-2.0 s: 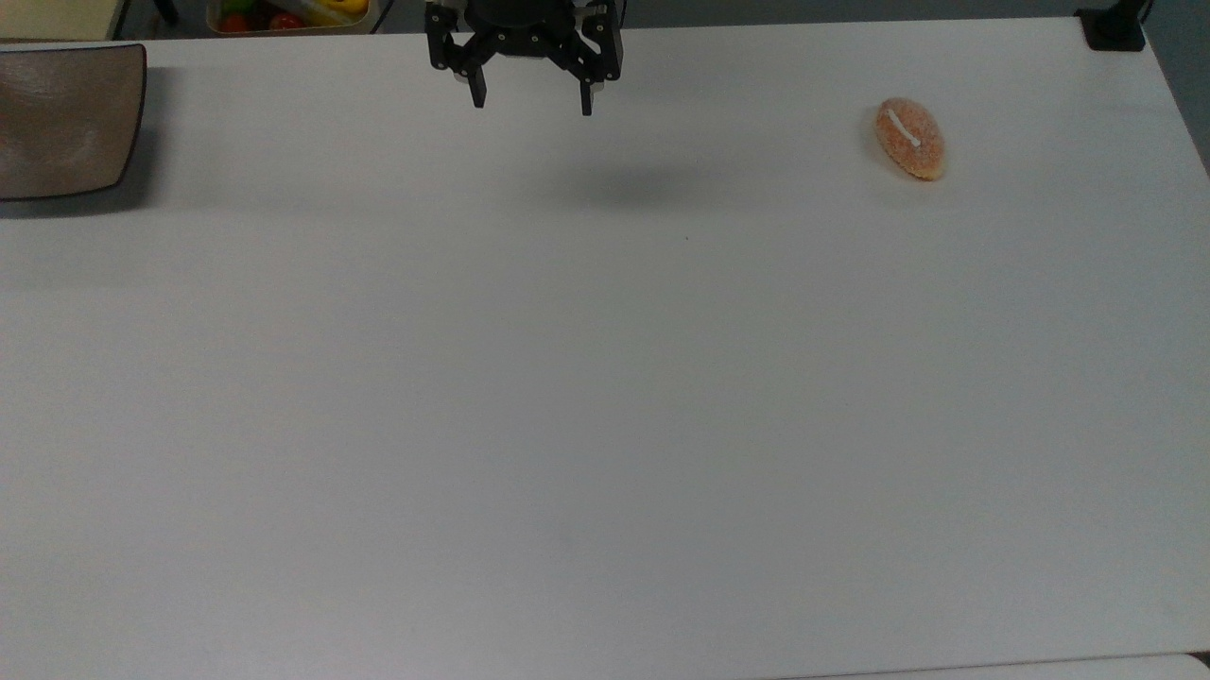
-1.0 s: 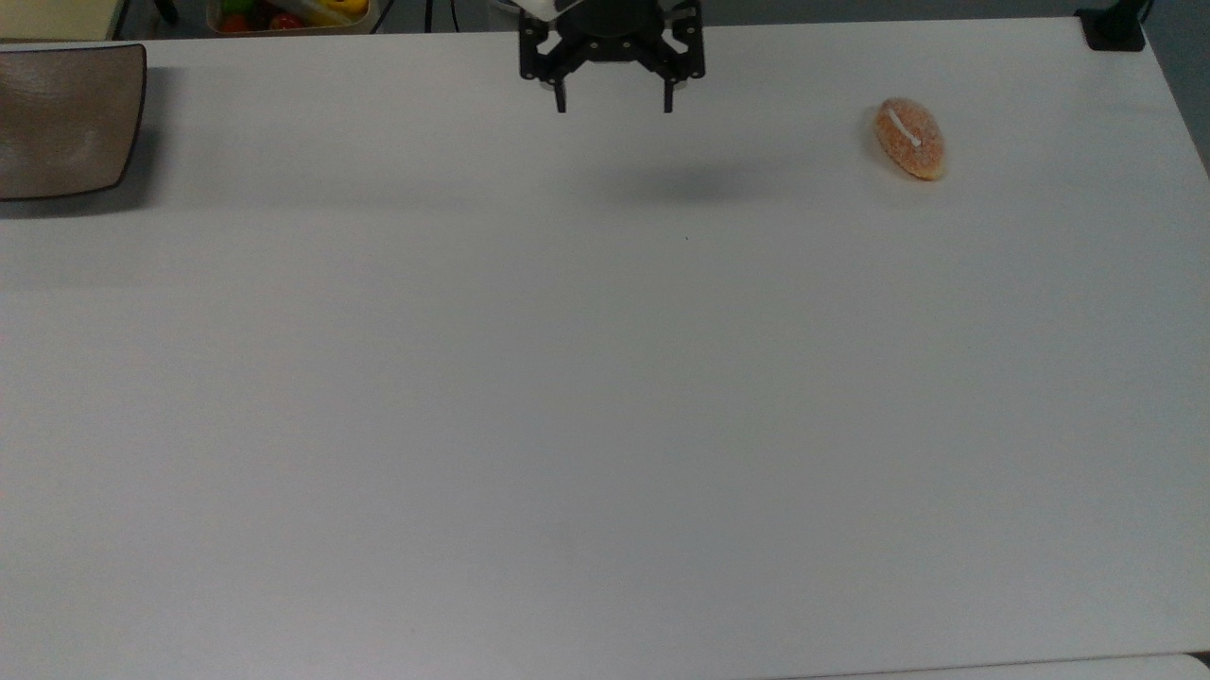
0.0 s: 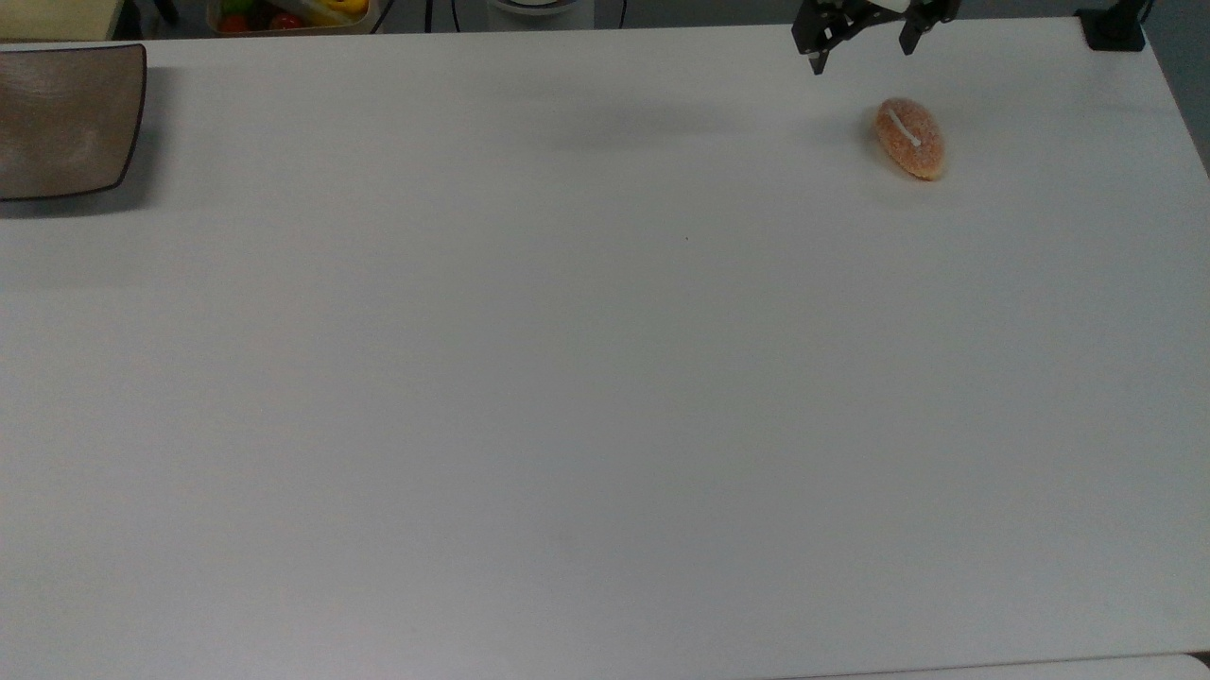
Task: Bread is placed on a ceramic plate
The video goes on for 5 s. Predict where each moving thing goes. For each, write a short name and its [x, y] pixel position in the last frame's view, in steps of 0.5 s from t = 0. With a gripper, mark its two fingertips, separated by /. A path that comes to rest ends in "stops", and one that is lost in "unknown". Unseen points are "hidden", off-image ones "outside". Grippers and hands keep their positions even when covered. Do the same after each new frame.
oval bread roll: [911, 140] [911, 140] [911, 140] [911, 140] [911, 140] [910, 142] [893, 159] [835, 199] [728, 245] [580, 263] [423, 259]
gripper: [820, 68]/[901, 50] [829, 84]/[899, 69] [842, 121]/[908, 108] [861, 108]/[928, 94] [873, 127]/[938, 112] [876, 140]/[916, 132] [888, 145]/[916, 140] [814, 194]/[843, 194] [708, 232]/[738, 235] [573, 252]/[598, 257] [416, 245]/[442, 253]

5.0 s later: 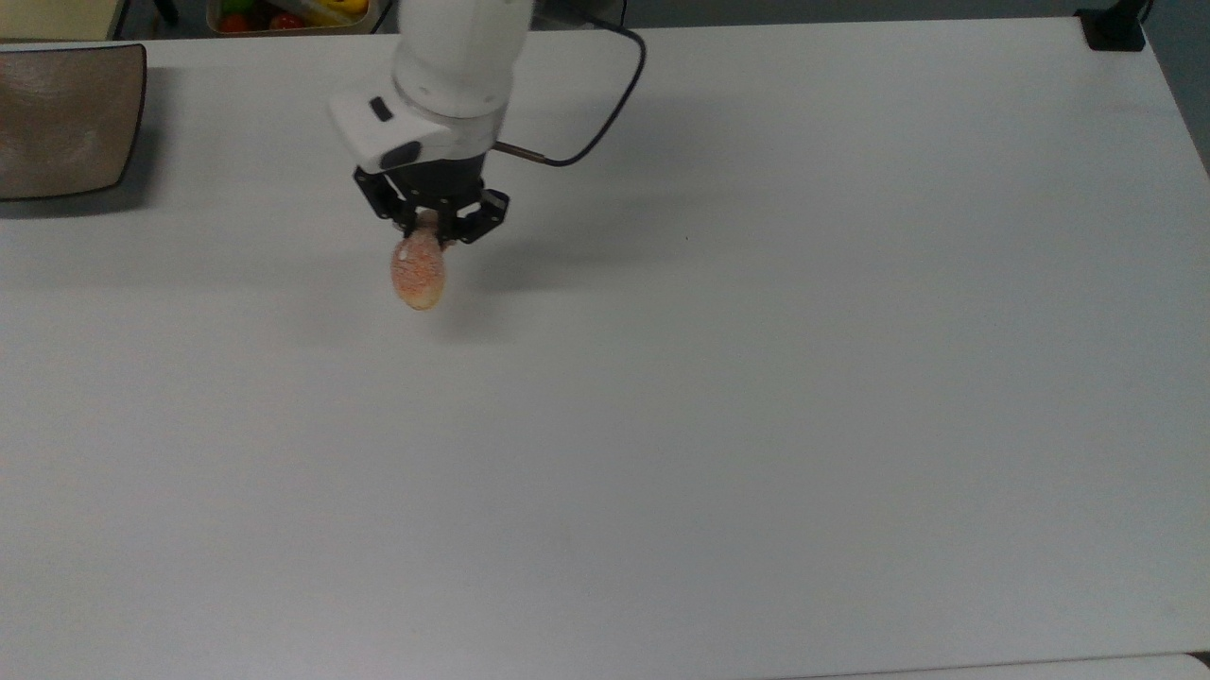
oval bread roll: [420, 259] [258, 210] [150, 157] [87, 102] [60, 80] [72, 116] [49, 108] [38, 111] stops
gripper: [411, 244]/[437, 252] [244, 195]/[271, 201] [139, 142]/[166, 147] [74, 86]/[99, 90] [51, 60]/[76, 64] [27, 57]/[101, 69] [28, 62]/[104, 73] [34, 60]/[111, 66] [130, 81]/[209, 88] [266, 75]/[359, 85] [386, 82]/[484, 93]

